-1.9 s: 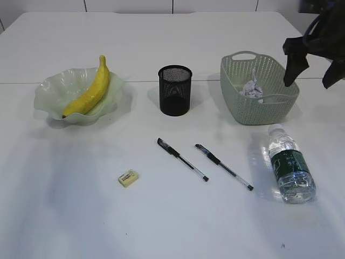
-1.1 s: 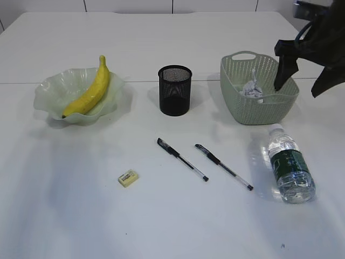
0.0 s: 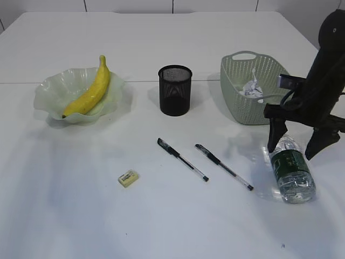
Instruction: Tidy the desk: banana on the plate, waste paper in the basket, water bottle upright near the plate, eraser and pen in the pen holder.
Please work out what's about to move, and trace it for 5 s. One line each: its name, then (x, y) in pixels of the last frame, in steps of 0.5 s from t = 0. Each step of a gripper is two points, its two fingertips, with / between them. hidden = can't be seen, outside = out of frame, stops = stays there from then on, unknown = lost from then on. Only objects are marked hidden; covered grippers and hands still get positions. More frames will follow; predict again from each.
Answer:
clear water bottle with green label: (290, 165) (288, 165) (287, 165) (288, 165) (298, 165) (302, 167) (301, 165) (295, 152) (294, 132) (275, 94) (266, 71)
robot's right gripper: (273, 150)/(306, 156) (268, 144)/(299, 150) (264, 148)/(295, 154) (268, 150)/(297, 155) (279, 152)/(308, 153) (284, 152)/(308, 153) (287, 152)/(305, 153) (280, 138)/(298, 139) (279, 117)/(297, 119) (260, 80)/(276, 82) (252, 56)/(267, 59)

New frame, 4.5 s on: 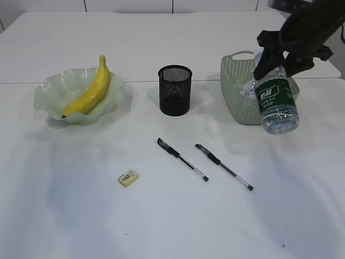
clear water bottle with green label: (274, 93) (265, 71) (256, 68) (247, 64) (235, 51) (222, 31) (208, 12) (193, 10) (173, 19) (159, 26) (154, 31)
robot's left gripper: outside outside outside outside outside outside (3, 65)/(17, 69) (9, 58)/(23, 61) (48, 51)/(59, 54) (96, 83)/(104, 87) (114, 101)/(119, 106)
robot's right gripper: (259, 78)/(275, 81) (252, 56)/(267, 59) (251, 56)/(266, 59) (239, 52)/(252, 57) (220, 32)/(229, 35) (204, 3)/(209, 1) outside outside outside (157, 1)/outside (134, 8)/outside

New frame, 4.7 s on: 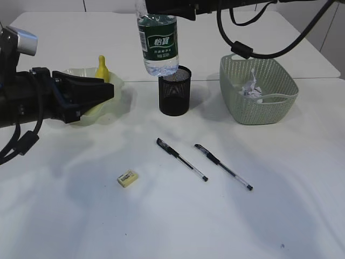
clear water bottle with green label: (157, 29) (153, 33) (148, 37) (144, 41) (133, 47) (134, 47) (133, 49) (131, 49) (130, 49) (126, 45) (122, 38)
robot's left gripper: (106, 88)/(112, 93) (115, 102)/(120, 107) (113, 104)/(118, 110) (105, 90)/(115, 95) (94, 73)/(113, 76) (122, 70)/(142, 74) (123, 64)/(143, 66) (131, 54)/(152, 55) (132, 42)/(154, 44) (129, 30)/(151, 34) (129, 28)/(151, 32)
robot's right gripper: (149, 4)/outside (133, 13)/(136, 4) (134, 17)/(138, 8) (135, 19)/(139, 11) (125, 22)/(129, 14) (123, 24)/(127, 16) (123, 24)/(127, 16) (119, 25)/(124, 17) (119, 25)/(123, 17) (115, 16)/(120, 9) (112, 7)/(117, 1)

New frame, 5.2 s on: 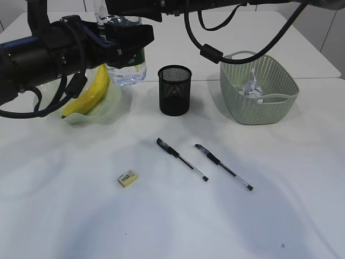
robot's left gripper: (129, 28)/(151, 32) (128, 27)/(150, 30) (129, 27)/(147, 29) (130, 27)/(146, 29) (130, 26)/(145, 28) (130, 26)/(145, 28) (131, 26)/(145, 27) (131, 25)/(145, 27) (131, 25)/(145, 26) (129, 28)/(143, 30) (127, 32)/(141, 35)
robot's right gripper: (112, 3)/outside (112, 2)/outside (112, 2)/outside (111, 1)/outside outside outside outside outside outside outside/(120, 1) (111, 3)/(123, 8)

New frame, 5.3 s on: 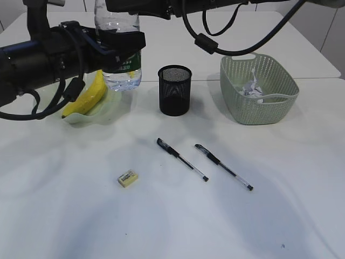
clear water bottle with green label: (118, 42) (112, 39) (99, 37) (90, 39) (86, 40) (87, 37) (86, 40) (88, 47) (89, 53) (87, 58) (87, 55)
robot's left gripper: (126, 33)/(140, 36) (122, 31)/(136, 34) (106, 28)/(121, 29) (95, 35)/(110, 38) (96, 33)/(110, 36) (97, 31)/(111, 34) (96, 35)/(110, 38) (95, 46)/(110, 53) (94, 54)/(108, 64) (91, 59)/(106, 69) (92, 56)/(107, 66)
robot's right gripper: (111, 4)/(124, 9) (110, 3)/(124, 8) (115, 16)/(128, 18) (139, 40)/(153, 32) (145, 26)/(161, 18) outside (228, 11)/(253, 6) (288, 26)/(314, 23) (292, 48)/(318, 45) stops

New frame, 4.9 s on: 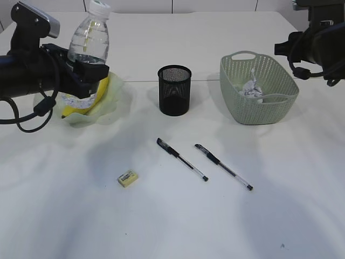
clear water bottle with green label: (88, 57) (78, 48) (56, 61) (63, 91) (67, 105) (70, 111) (73, 120) (74, 122) (75, 97) (76, 72) (77, 57)
robot's left gripper: (92, 58)/(106, 68) (90, 44)/(105, 52) (56, 57)/(70, 63) (72, 94)/(83, 104) (75, 107)/(85, 117) (77, 111)/(87, 121) (80, 125)/(90, 134) (81, 125)/(91, 135) (92, 112)/(102, 122) (98, 94)/(109, 104) (59, 46)/(72, 57)

